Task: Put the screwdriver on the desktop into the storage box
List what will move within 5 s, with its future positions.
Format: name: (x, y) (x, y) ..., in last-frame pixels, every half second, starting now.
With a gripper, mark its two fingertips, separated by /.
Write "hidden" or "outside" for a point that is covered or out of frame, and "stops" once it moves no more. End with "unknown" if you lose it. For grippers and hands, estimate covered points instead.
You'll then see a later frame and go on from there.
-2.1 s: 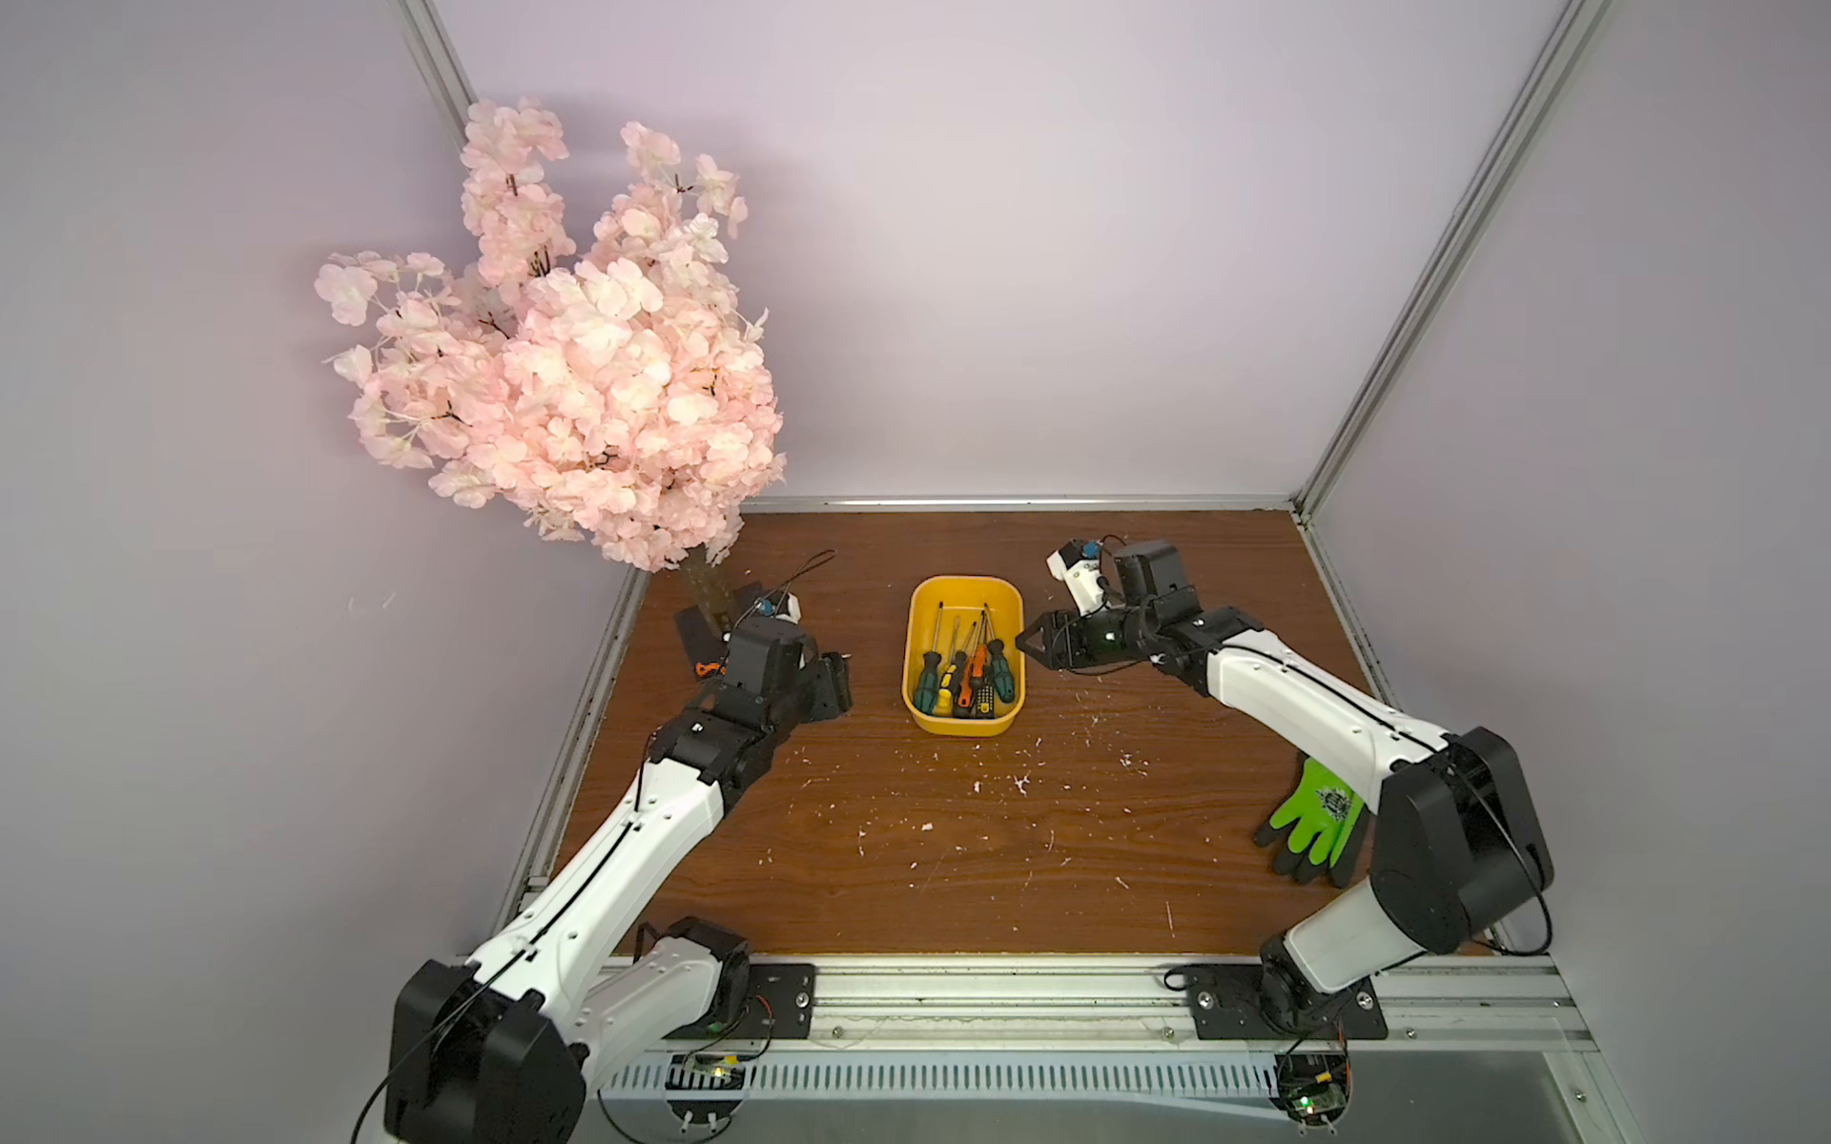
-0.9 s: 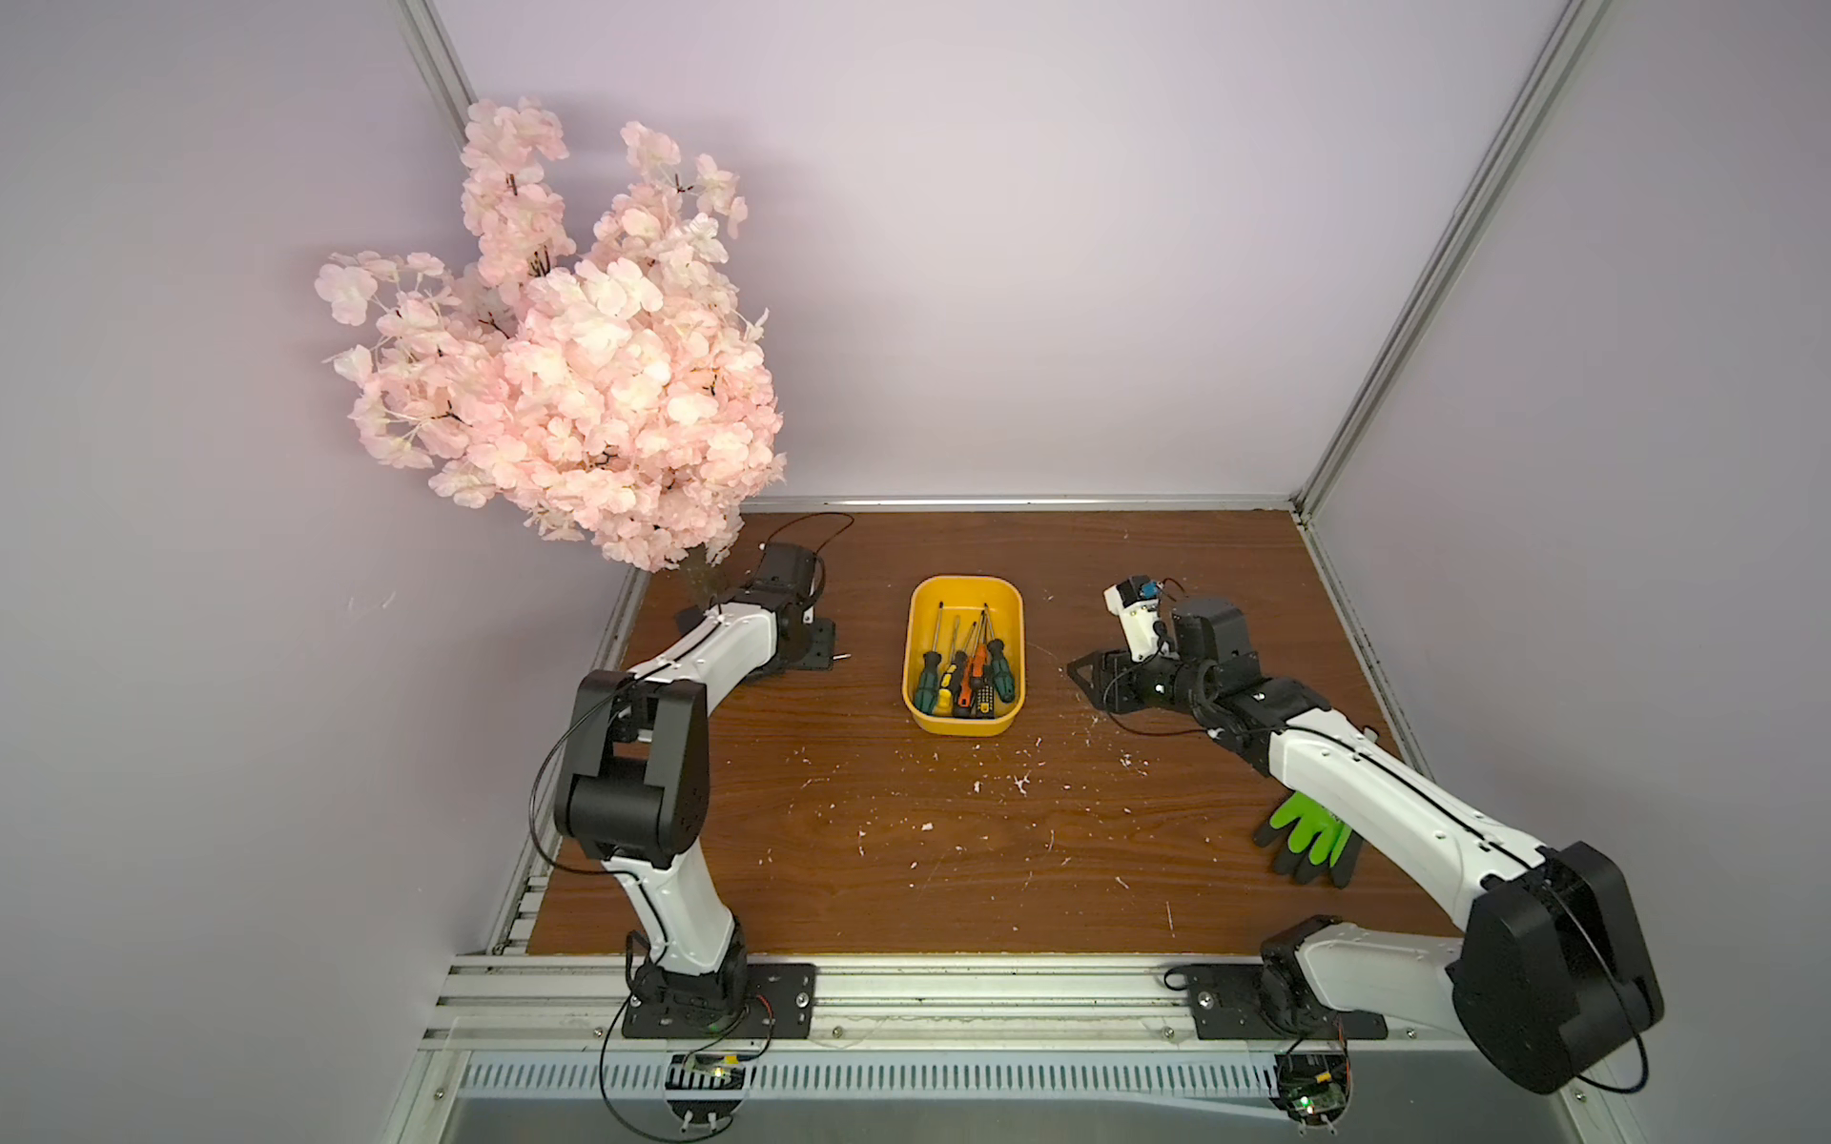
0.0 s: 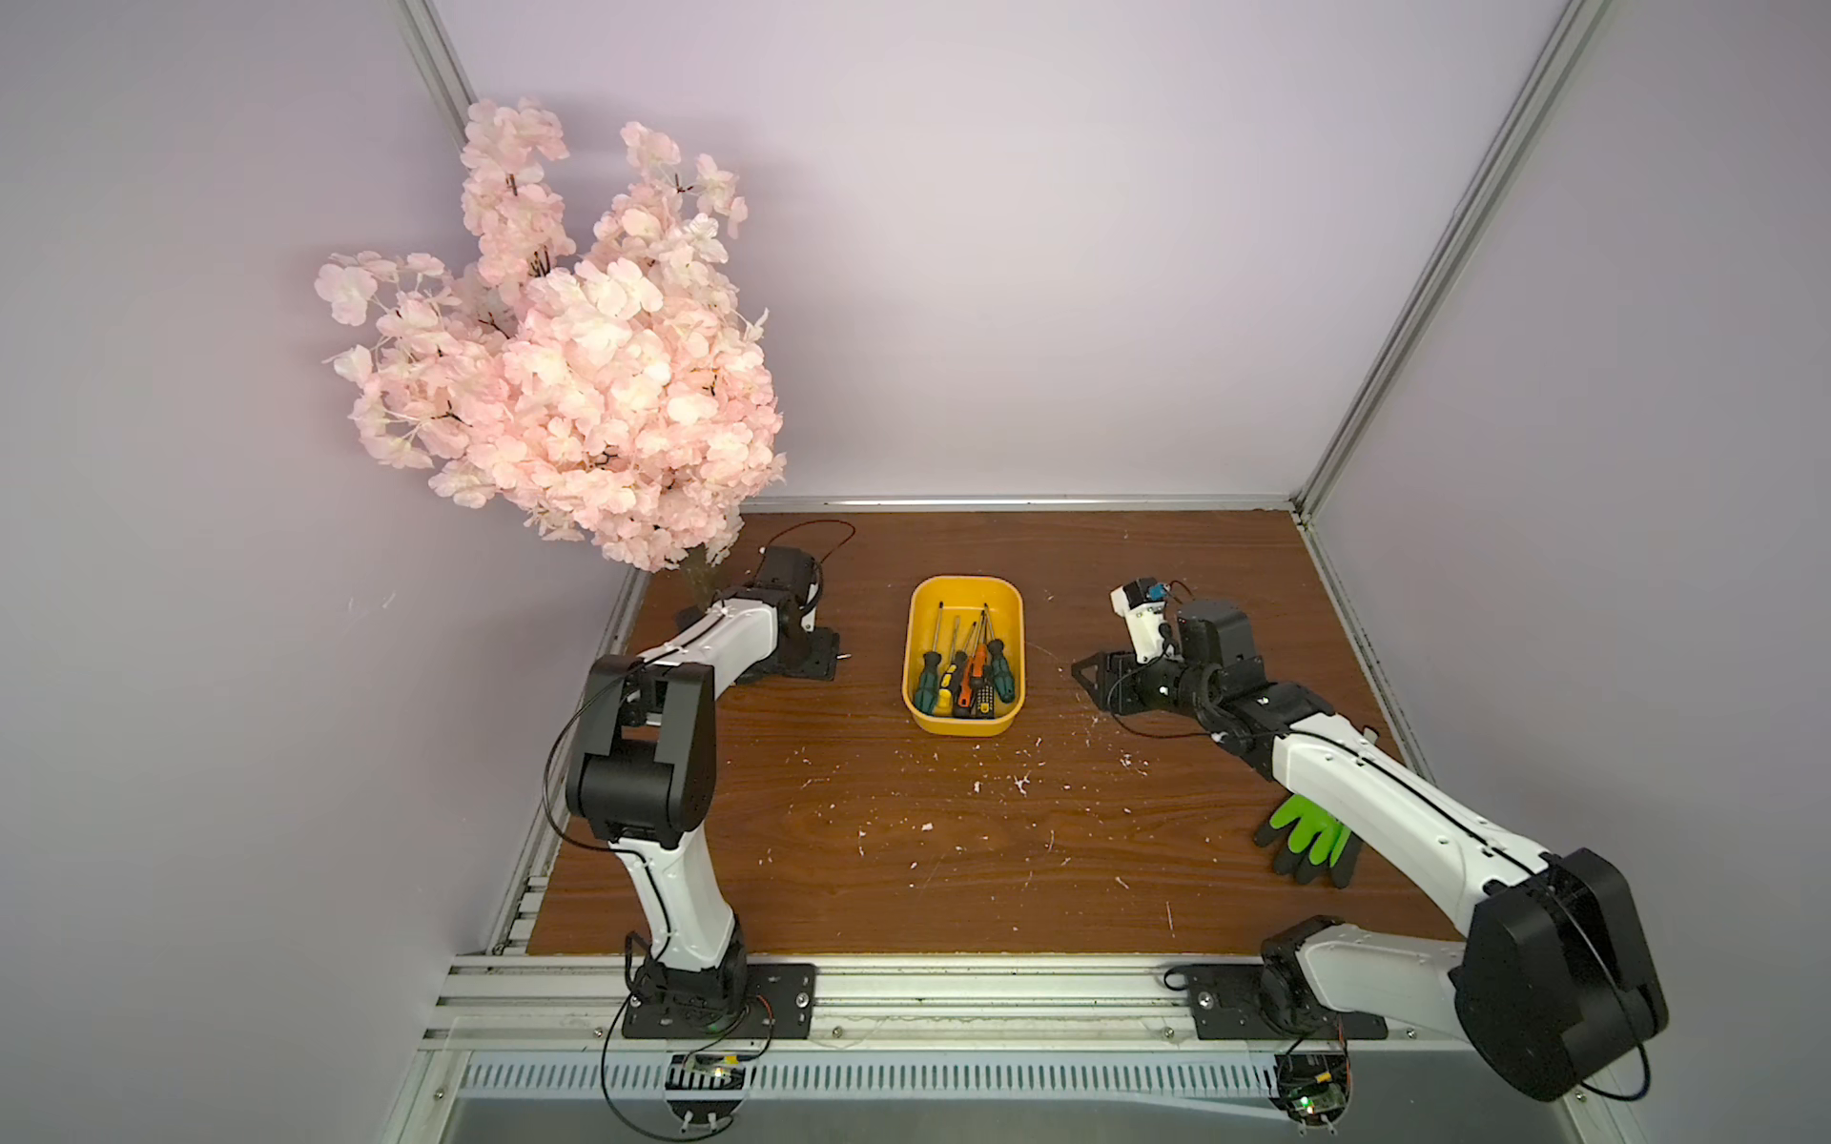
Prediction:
black and yellow screwdriver: (787, 669) (787, 669) (787, 669) (788, 671) (787, 683) (786, 701) (800, 703) (811, 696) (823, 692) (857, 671) (912, 639)
left gripper: (833, 678)/(835, 641) (823, 678)/(827, 641) (815, 677)/(821, 640) (815, 675)/(820, 642) (811, 692)/(815, 664) (805, 723)/(811, 694) (814, 739)/(820, 710) (823, 739)/(826, 709) (833, 738)/(835, 705) (860, 727)/(864, 697) (910, 698)/(915, 673)
right gripper: (1070, 669)/(1081, 661) (1075, 671)/(1085, 662) (1078, 672)/(1087, 664) (1077, 672)/(1087, 664) (1076, 670)/(1086, 661) (1073, 666)/(1084, 658) (1071, 666)/(1080, 658) (1070, 666)/(1079, 658) (1067, 665)/(1076, 655) (1054, 654)/(1062, 644) (1043, 645)/(1051, 636)

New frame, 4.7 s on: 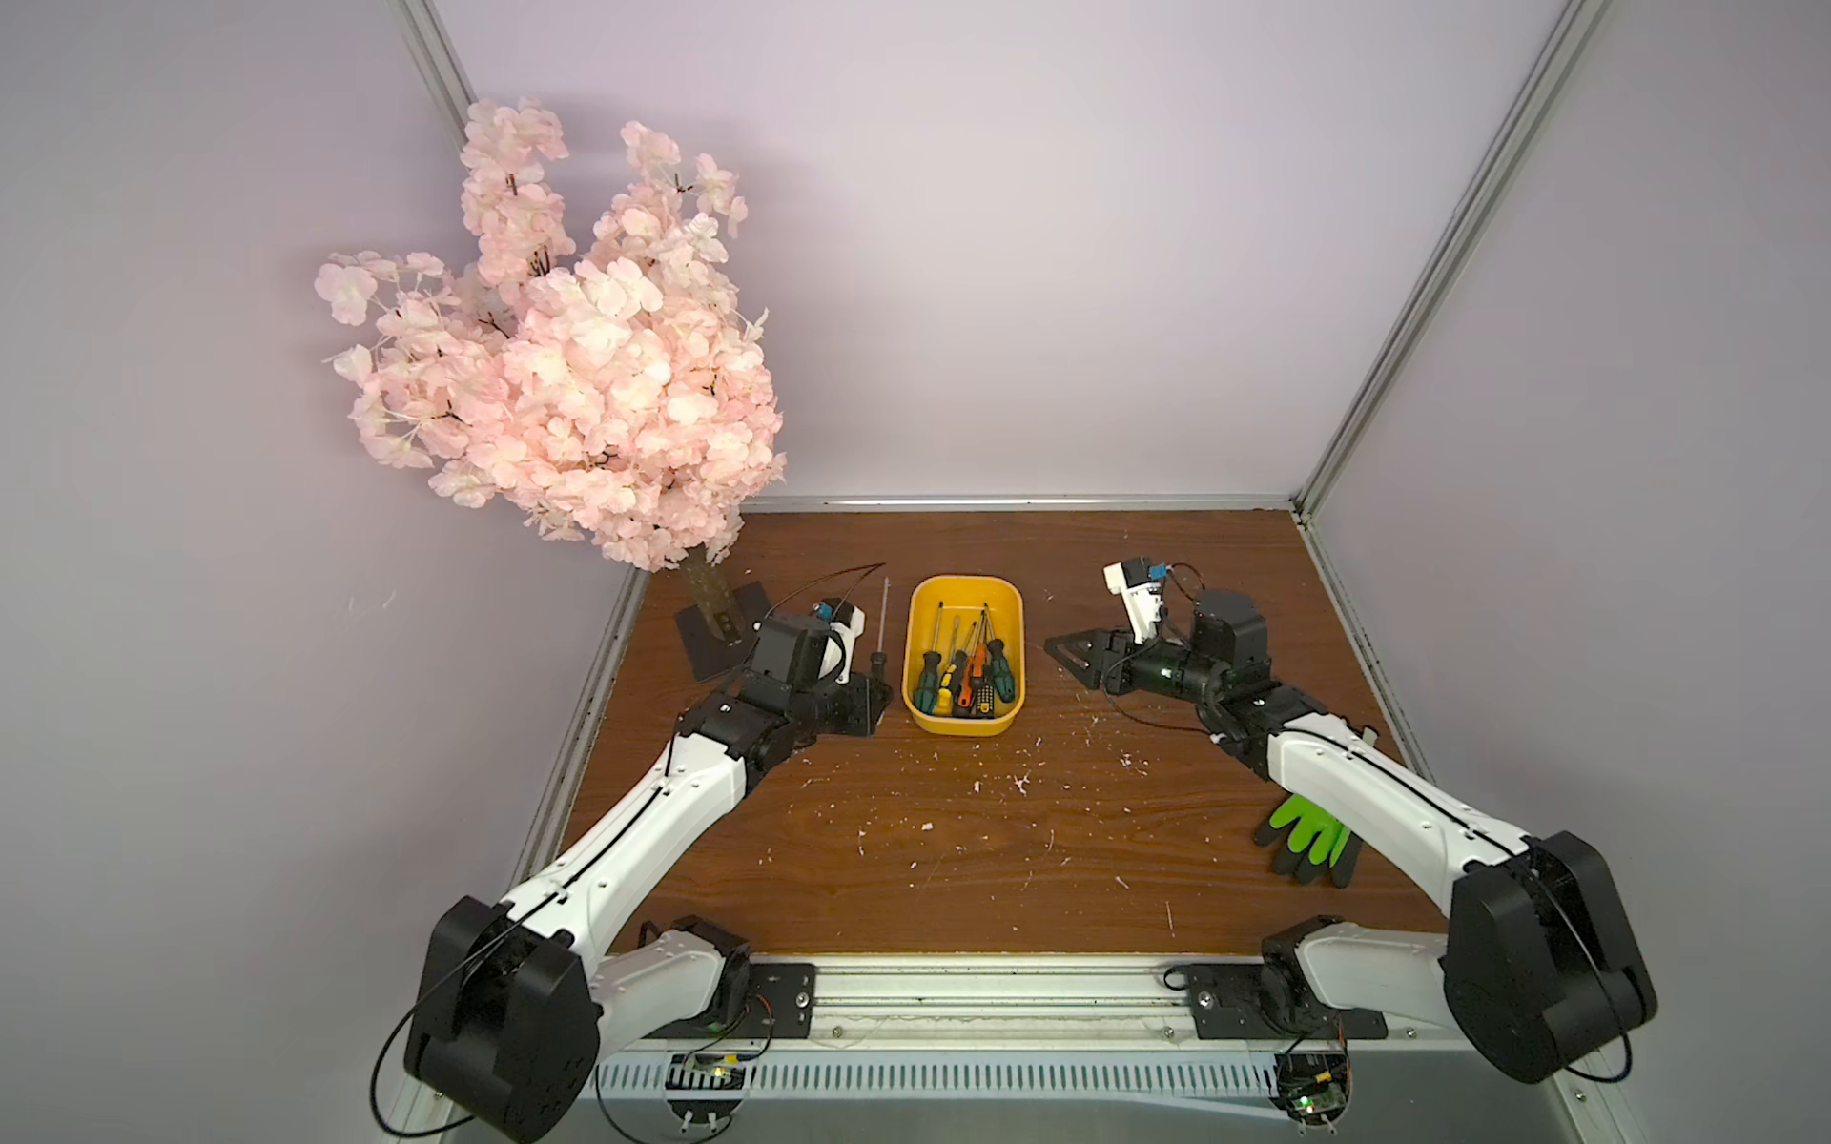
black and yellow screwdriver: (881, 649) (938, 629) (958, 646) (964, 658) stops
left gripper: (878, 712)/(884, 686) (938, 686)/(941, 661) (958, 678)/(961, 652) (970, 684)/(973, 658) (970, 684)/(970, 646) (967, 678)/(967, 639) (898, 690)/(896, 648) (831, 706)/(828, 663) (802, 716)/(799, 674) (792, 718)/(792, 681) (798, 726)/(801, 695)

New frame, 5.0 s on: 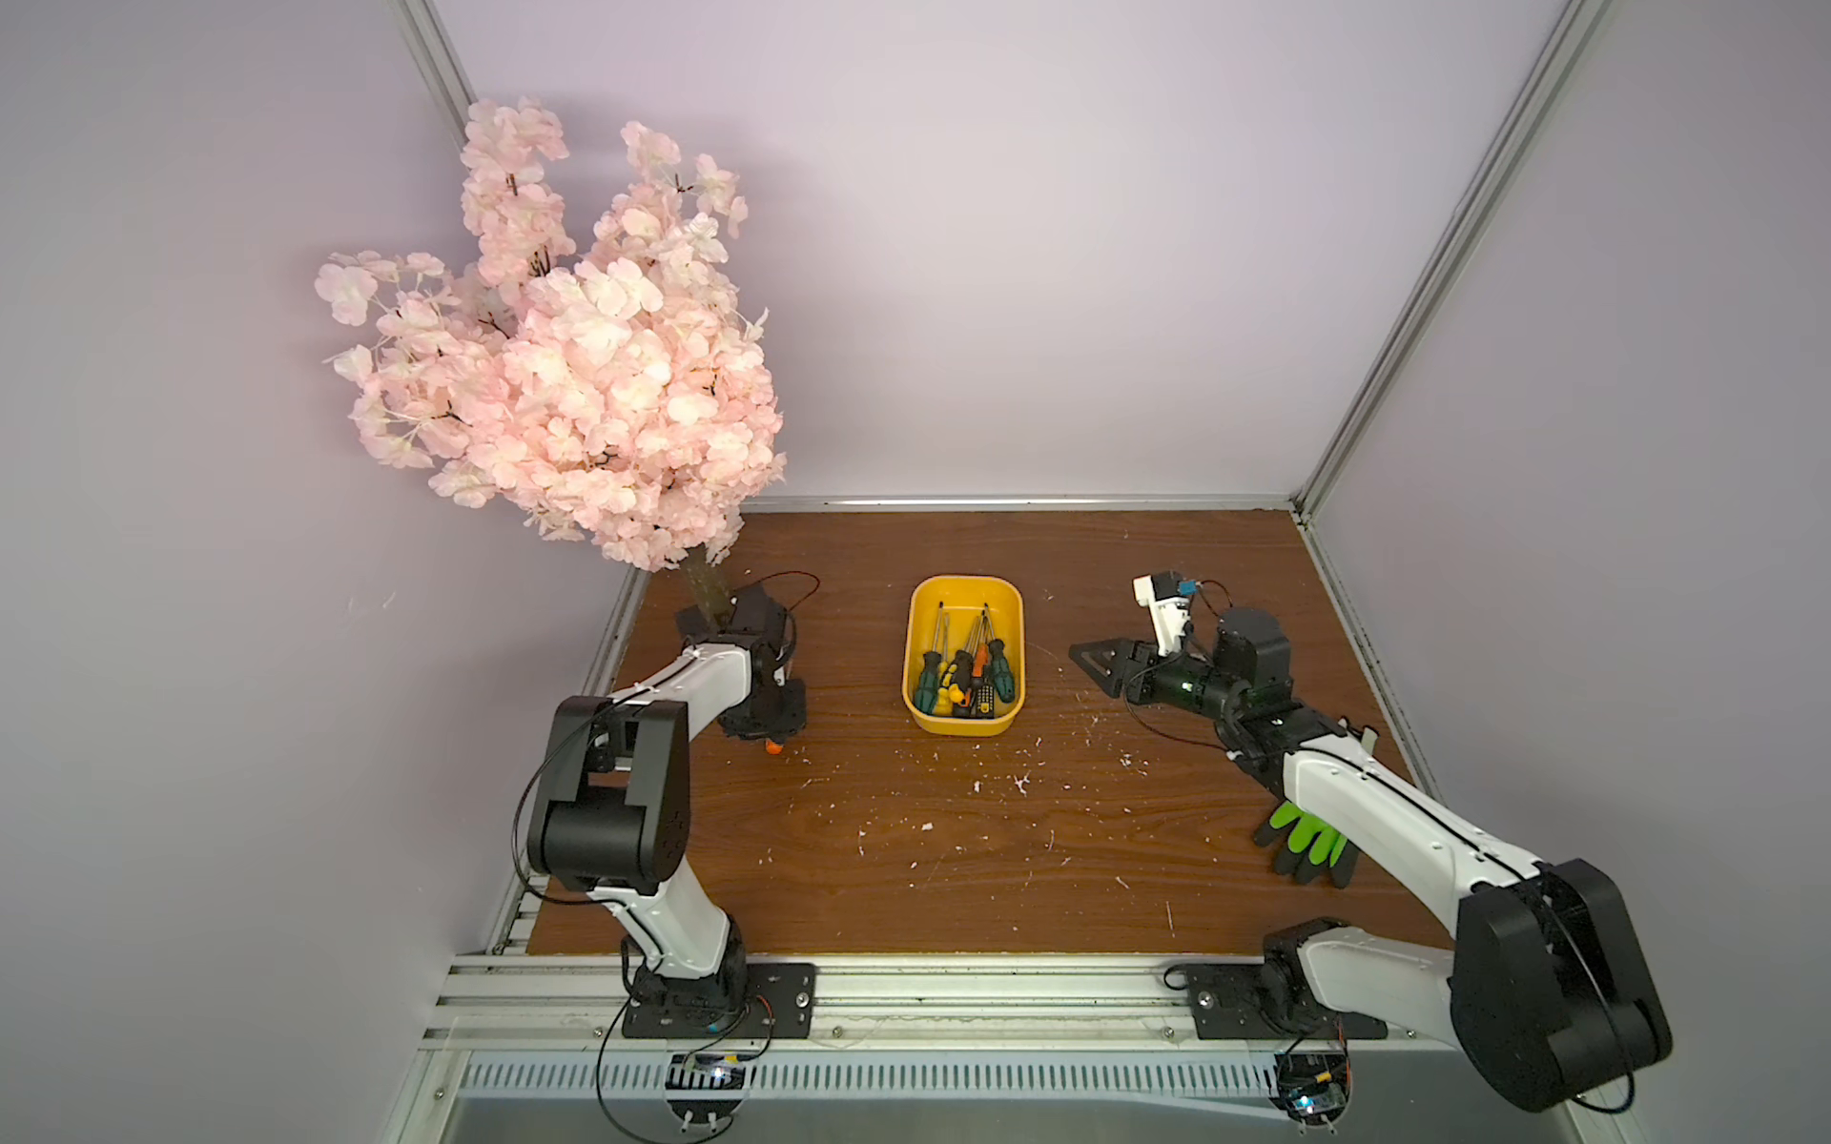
black and orange screwdriver: (781, 709) (819, 688) (900, 668) (937, 657) stops
left gripper: (798, 726)/(801, 695) (832, 710)/(834, 678) (914, 690)/(919, 659) (958, 680)/(961, 655) (965, 678)/(968, 654) (966, 678)/(969, 653) (925, 677)/(926, 648) (856, 676)/(854, 642) (786, 675)/(781, 636) (746, 684)/(773, 652) (714, 695)/(780, 674)
right gripper: (1070, 652)/(1079, 643) (1068, 652)/(1076, 643) (1069, 652)/(1078, 643) (1072, 652)/(1081, 643) (1075, 656)/(1084, 648) (1078, 661)/(1086, 653) (1101, 656)/(1109, 641) (1137, 644)/(1146, 617) (1174, 632)/(1183, 594) (1185, 648)/(1223, 619) (1189, 671)/(1264, 657)

